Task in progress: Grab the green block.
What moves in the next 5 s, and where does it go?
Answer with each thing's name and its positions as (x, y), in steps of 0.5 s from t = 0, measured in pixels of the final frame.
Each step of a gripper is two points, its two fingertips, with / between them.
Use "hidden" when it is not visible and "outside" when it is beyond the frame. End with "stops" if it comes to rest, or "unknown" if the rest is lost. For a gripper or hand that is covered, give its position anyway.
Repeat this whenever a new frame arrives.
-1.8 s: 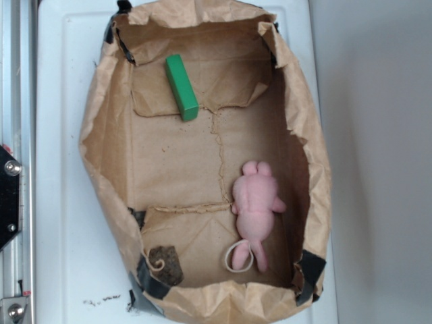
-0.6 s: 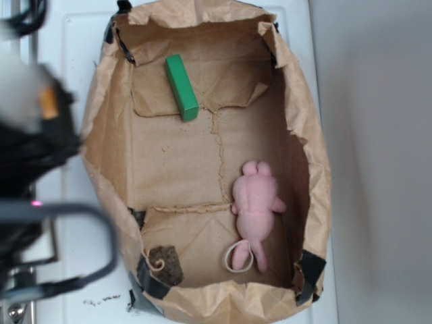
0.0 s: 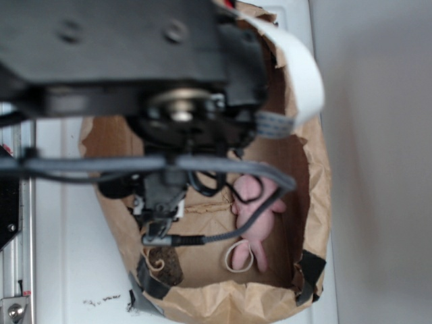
green block: hidden hidden (182, 87) hidden hidden (183, 87) (193, 85) (201, 84) stops
robot's right gripper: (182, 98)/(182, 184) (212, 64)/(201, 135) (215, 60)/(204, 132) (214, 78)/(187, 141) (241, 69)/(195, 118) (261, 52)/(215, 98) (224, 64)/(177, 103) (214, 63)/(162, 102) (230, 50)/(180, 92) (239, 48)/(190, 91) (262, 65)/(215, 101)

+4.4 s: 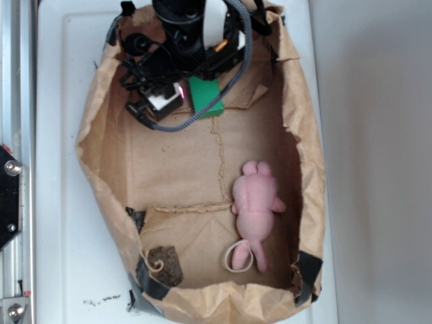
green block: (203, 84) (203, 85) (204, 86) (203, 86) (200, 87) (188, 90) (185, 91) (185, 91) (181, 92) (180, 91) (184, 93)
robot's right gripper: (233, 47)/(184, 90) (260, 65)/(213, 102) (260, 61)/(212, 95) (261, 59)/(212, 92) (245, 72)/(195, 102) (221, 78)/(172, 108) (217, 81)/(169, 112) (215, 83)/(173, 110) (211, 84)/(177, 107) (215, 83)/(181, 107) (232, 84)/(197, 121)

